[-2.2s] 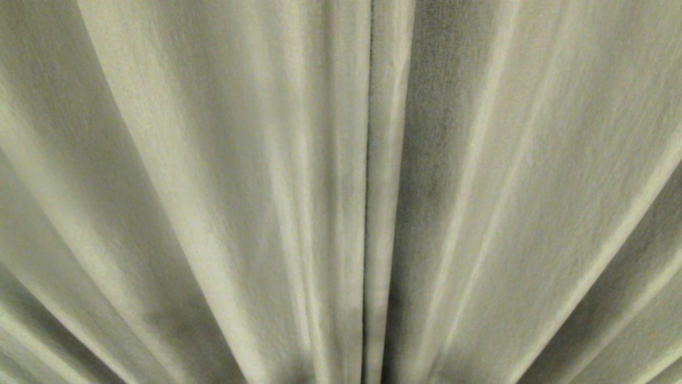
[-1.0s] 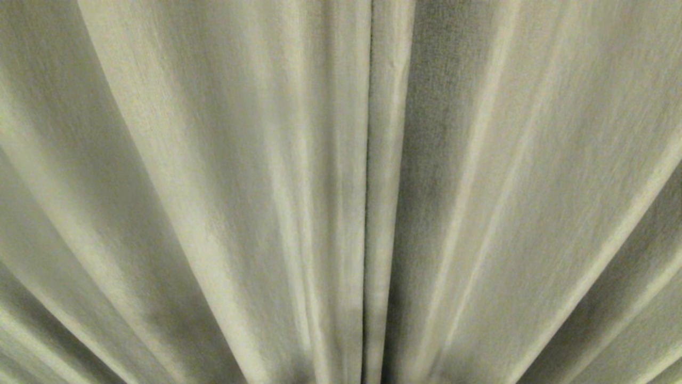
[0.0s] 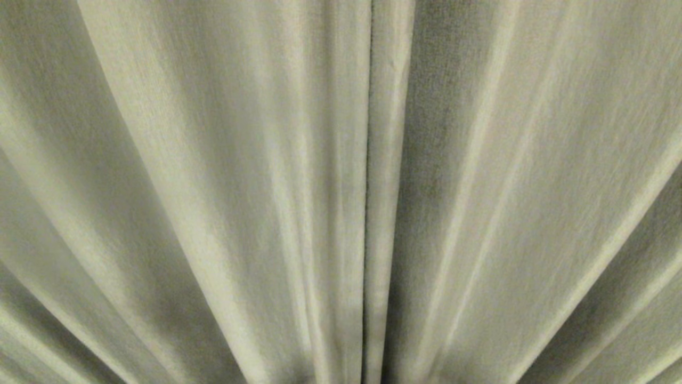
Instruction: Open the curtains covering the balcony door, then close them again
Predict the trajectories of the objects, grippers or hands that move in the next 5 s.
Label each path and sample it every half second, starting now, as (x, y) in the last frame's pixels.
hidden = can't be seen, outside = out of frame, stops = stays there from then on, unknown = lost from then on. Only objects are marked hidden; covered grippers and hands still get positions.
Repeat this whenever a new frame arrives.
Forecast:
robot's left gripper: outside outside outside outside (84, 180) (212, 100) (255, 78) (281, 90) (295, 62) (317, 48) (324, 44)

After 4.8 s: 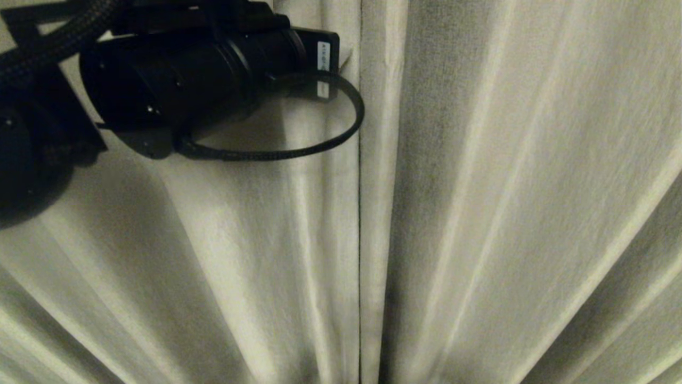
beige curtain: (180, 192) (181, 192) (172, 196) (139, 206) (105, 222) (86, 227) (86, 223) (92, 216) (97, 212) (91, 212) (83, 215)
beige curtain: (520, 192) (521, 192) (516, 191) (507, 190) (501, 189) stops
robot's left gripper: (320, 48) (329, 41) (293, 21) (184, 8) outside outside outside outside outside stops

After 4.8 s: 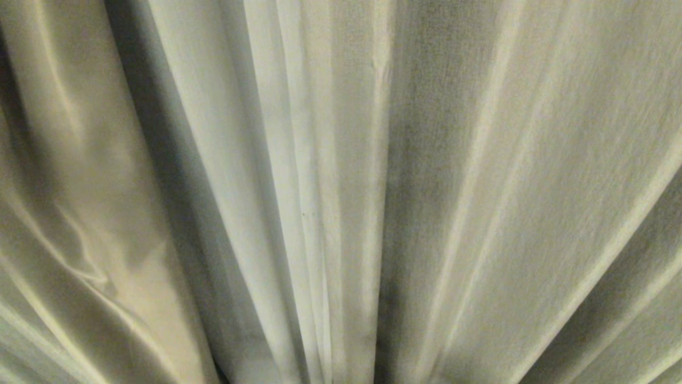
beige curtain: (84, 213) (81, 216) (78, 219) (74, 221) (74, 221) (72, 223) (64, 231) (63, 255) (62, 274) (63, 257) (65, 238)
beige curtain: (500, 189) (500, 189) (500, 189) (500, 189) (500, 189) (500, 189) (501, 189) (508, 191) (518, 194) (545, 202) (578, 214)

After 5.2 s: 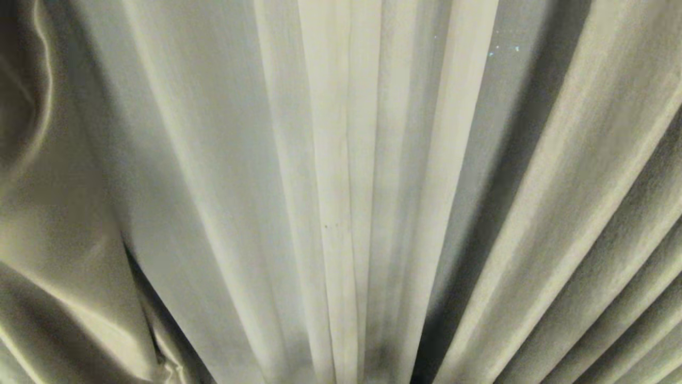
beige curtain: (66, 230) (81, 226) (81, 247) (73, 289) (59, 301) (53, 319) (49, 333) (45, 347) (41, 350) (30, 359) (22, 364)
beige curtain: (591, 221) (611, 245) (618, 259) (622, 299) (629, 322) (638, 335) (642, 344) (646, 352) (652, 358) (663, 367) (675, 378)
robot's left gripper: outside outside outside outside outside outside outside (27, 263) (58, 359) outside outside

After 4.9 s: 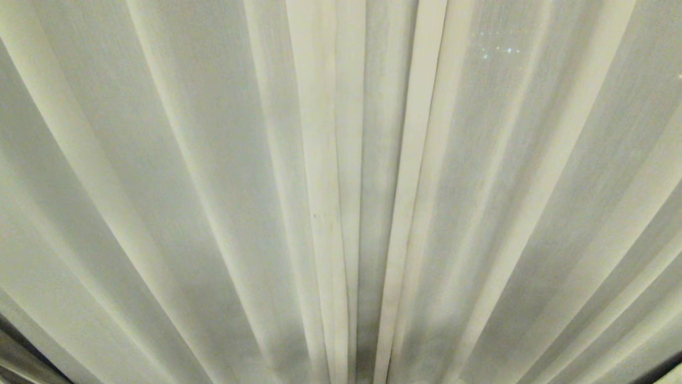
beige curtain: (23, 363) (19, 367) (17, 370) (17, 370) (18, 369) (17, 370) stops
robot's left gripper: outside outside outside outside outside outside outside outside (40, 194) (164, 101) (251, 73)

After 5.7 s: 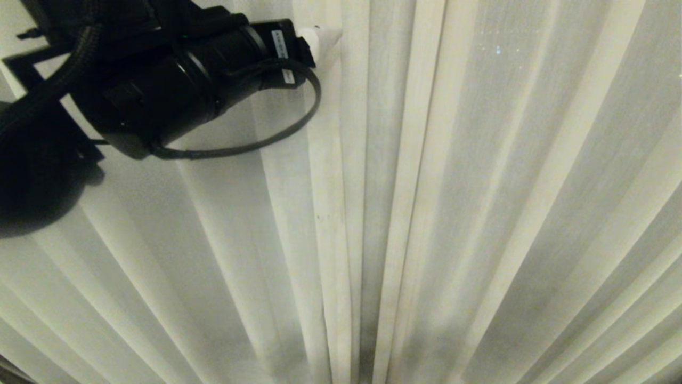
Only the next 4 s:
white sheer curtain: (180, 191) (180, 191) (180, 191) (179, 191) (177, 192) (172, 193) (168, 194) (163, 195) (155, 198)
robot's left gripper: (294, 37) (297, 28) (303, 12) (294, 9) (278, 11) (253, 1) (252, 8) (253, 13) (225, 10)

